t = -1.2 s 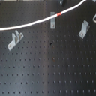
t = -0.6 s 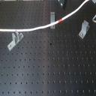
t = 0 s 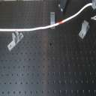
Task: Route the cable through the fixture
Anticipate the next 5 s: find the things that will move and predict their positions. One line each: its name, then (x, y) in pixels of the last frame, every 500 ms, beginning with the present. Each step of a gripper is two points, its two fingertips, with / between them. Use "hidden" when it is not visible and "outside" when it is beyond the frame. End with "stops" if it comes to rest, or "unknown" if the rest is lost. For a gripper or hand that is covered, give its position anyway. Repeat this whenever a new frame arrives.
white cable with red band: (52, 26) (54, 25) (54, 22) (53, 21) (52, 20) (51, 20) (54, 19) (58, 20) (57, 23) (56, 23) (55, 23)
robot gripper: (94, 9)/(93, 7) (88, 5)/(88, 3) (81, 2)/(80, 1) outside outside outside outside (89, 6)/(88, 4) (83, 11)/(82, 9) (82, 13)/(81, 11) (82, 15)/(81, 13)

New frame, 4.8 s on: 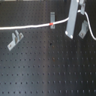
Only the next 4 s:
white cable with red band: (56, 23) (54, 24) (53, 25) (53, 26) (52, 28) (52, 28) (52, 29) (51, 32) (50, 32)
robot gripper: (83, 15)/(82, 13) (81, 16)/(80, 14) (80, 18)/(80, 17) (80, 19)/(80, 18) (79, 20)/(78, 19) (79, 21)/(78, 20) (80, 22)/(78, 21) (81, 27)/(79, 26) (78, 29)/(77, 28)

